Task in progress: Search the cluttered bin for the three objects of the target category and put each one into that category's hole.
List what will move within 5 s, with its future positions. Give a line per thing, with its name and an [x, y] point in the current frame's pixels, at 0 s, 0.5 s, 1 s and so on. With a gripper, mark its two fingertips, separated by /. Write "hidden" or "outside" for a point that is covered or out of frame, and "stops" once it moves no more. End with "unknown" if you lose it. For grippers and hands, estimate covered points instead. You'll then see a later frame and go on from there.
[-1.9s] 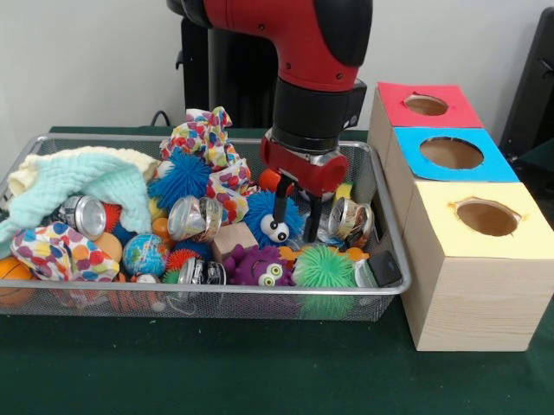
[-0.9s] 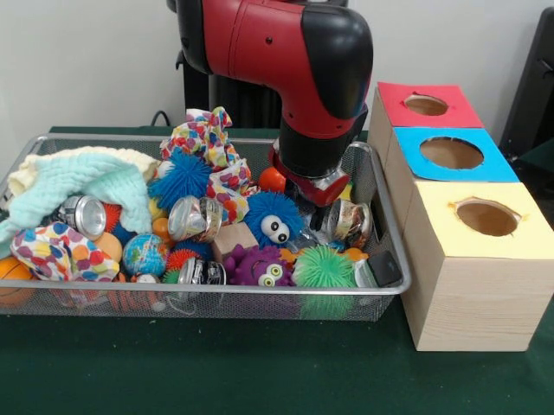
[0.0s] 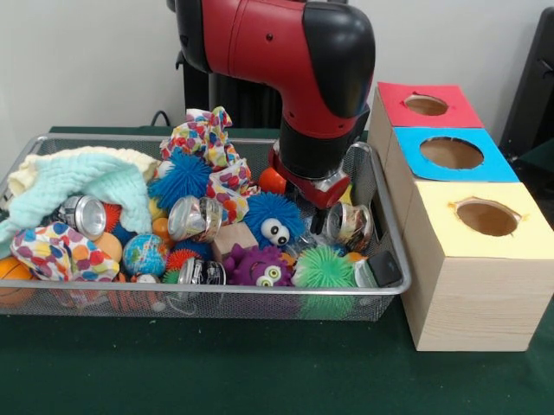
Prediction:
gripper: [307, 227]/[286, 209] [308, 226]/[287, 208] [312, 224]/[290, 206] [312, 240]/[289, 222] [309, 247]/[288, 229] [309, 249]/[287, 231] [308, 252]/[286, 233] [305, 255]/[284, 236] [304, 259]/[283, 241] [305, 259]/[284, 242] [305, 260]/[281, 245]

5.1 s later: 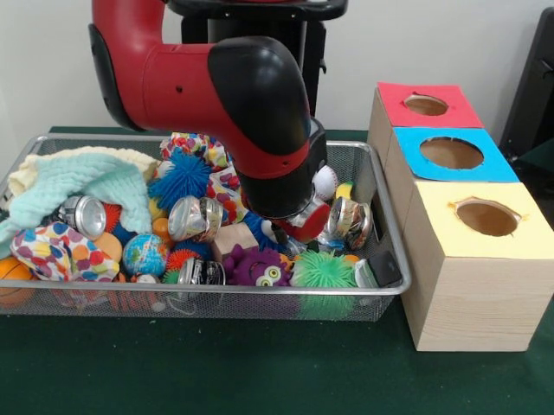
crushed clear plastic bottle: [311, 243] [314, 246] [314, 246] [314, 246] [314, 246] [314, 246] [314, 245] [313, 243] [313, 239] [316, 233] [319, 231]
gripper: [305, 260]/[282, 246] [310, 262]/[310, 262] [309, 263]/[309, 263] [310, 263]/[306, 261] [310, 263]/[306, 261] [311, 262]/[307, 260] [311, 260]/[307, 258] [311, 259]/[305, 256] [314, 255]/[302, 250] [325, 247]/[308, 239] [332, 246]/[307, 234]

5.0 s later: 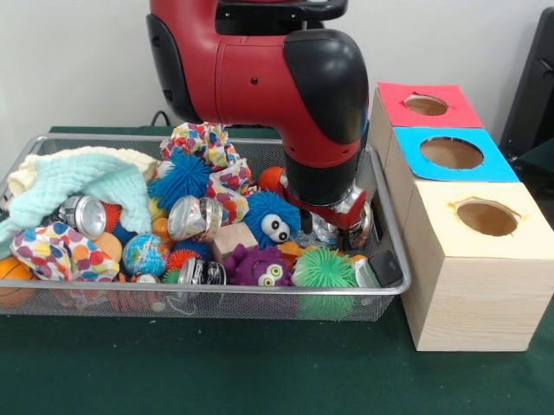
crushed clear plastic bottle: [319, 231] [318, 231] [307, 230] [300, 231] [303, 233] [301, 233] [297, 234] [293, 235] [293, 236] [293, 237] [293, 240]
crushed gold can: [353, 224] [353, 224] [349, 222] [345, 221] [344, 221] [345, 225] stops
blue spiky toy with eyes: [271, 220] [271, 220] [267, 219] [261, 217] [262, 218] [260, 217] [258, 216] stops
gripper: [332, 246]/[307, 234] [331, 245]/[306, 234] [315, 244]/[290, 233] [306, 244]/[282, 232] [297, 242]/[284, 236] [286, 241]/[286, 241] [288, 243]/[284, 241] [299, 251]/[274, 239] [299, 251]/[274, 239] [299, 253]/[274, 240] [278, 247]/[273, 244]

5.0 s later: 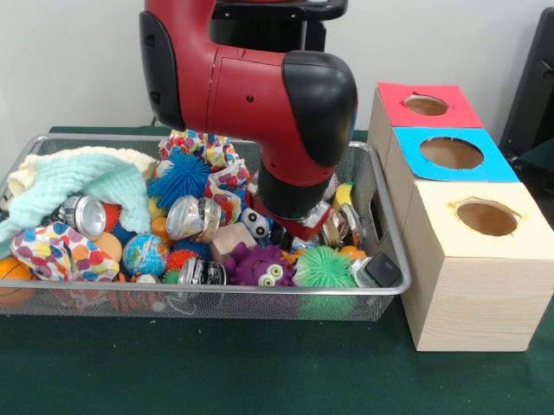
crushed clear plastic bottle: [293, 240] [290, 241] [289, 240] [291, 234] [292, 235] [293, 235] [295, 235] [304, 237] [315, 246] [317, 244] [312, 242]
gripper: [278, 247]/[273, 244] [267, 248]/[267, 248] [266, 247]/[266, 247] [270, 224]/[270, 224] [267, 206]/[267, 206] [264, 210]/[264, 210] [264, 228]/[264, 228] [273, 239]/[260, 231] [279, 245]/[256, 230] [286, 239]/[263, 224] [317, 219]/[291, 204]

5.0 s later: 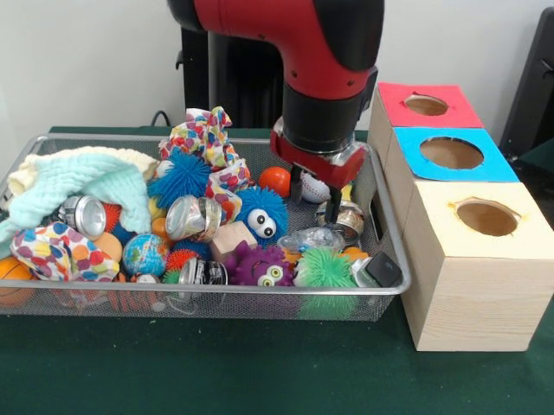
crushed clear plastic bottle: [312, 241] [312, 241] [312, 241] [312, 241] [312, 241] [312, 241] [311, 241] [308, 240] [301, 239] [301, 239] [300, 244]
gripper: [321, 215]/[295, 201] [326, 211]/[299, 197] [314, 223]/[289, 208] [312, 230]/[288, 215] [314, 230]/[290, 216] [323, 226]/[298, 211] [328, 226]/[302, 211] [327, 237]/[302, 222] [325, 243]/[300, 229] [325, 243]/[300, 229] [323, 251]/[298, 237]

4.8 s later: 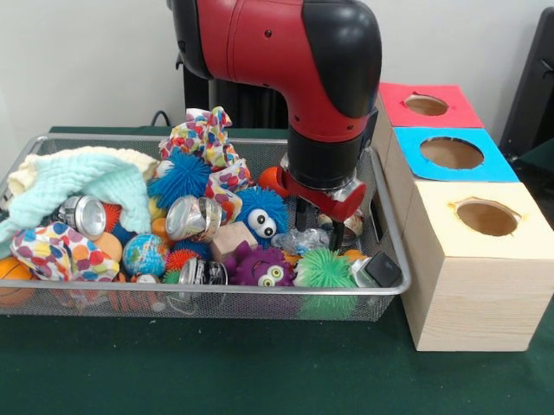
crushed clear plastic bottle: [300, 240] [299, 248] [297, 252] [297, 252] [297, 252] [297, 252] [293, 252] [290, 251] [288, 250] [286, 244] [293, 241]
gripper: [324, 244]/[300, 230] [321, 254]/[297, 240] [315, 260]/[292, 245] [316, 260]/[292, 245] [316, 260]/[292, 246] [316, 261]/[292, 246] [316, 260]/[293, 246] [305, 258]/[305, 258] [303, 256]/[303, 256] [294, 244]/[294, 244] [288, 220]/[288, 220]

